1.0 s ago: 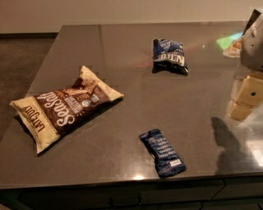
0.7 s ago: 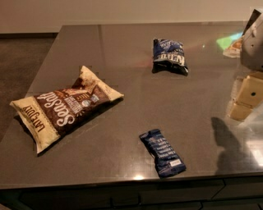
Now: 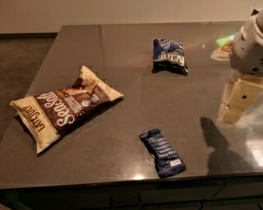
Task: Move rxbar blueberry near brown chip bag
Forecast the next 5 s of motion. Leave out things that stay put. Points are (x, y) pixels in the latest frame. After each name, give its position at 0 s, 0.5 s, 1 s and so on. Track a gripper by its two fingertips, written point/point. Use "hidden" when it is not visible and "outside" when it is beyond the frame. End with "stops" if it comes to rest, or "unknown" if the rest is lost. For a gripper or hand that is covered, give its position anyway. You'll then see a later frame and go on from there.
dark blue RXBAR blueberry bar: (163, 153) (163, 153) (163, 153) (163, 153) (163, 153) (163, 153) (162, 153) (162, 153) (162, 151) (156, 142) (142, 131)
robot gripper: (224, 125)/(212, 57) (200, 139)/(180, 71) (177, 156)/(160, 86) (158, 170)/(152, 100) (150, 175)/(155, 109) (144, 177)/(159, 117) (146, 166)/(161, 131) (149, 156)/(161, 143) (152, 153)/(159, 144) (146, 143)/(154, 135) (131, 133)/(139, 125)

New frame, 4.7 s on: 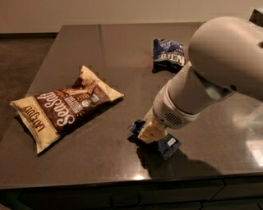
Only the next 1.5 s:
dark blue RXBAR blueberry bar: (154, 139) (135, 127) (117, 115) (104, 107)
robot gripper: (144, 140)/(152, 132) (125, 129)/(133, 121) (107, 118)/(114, 110) (94, 110)/(102, 103)

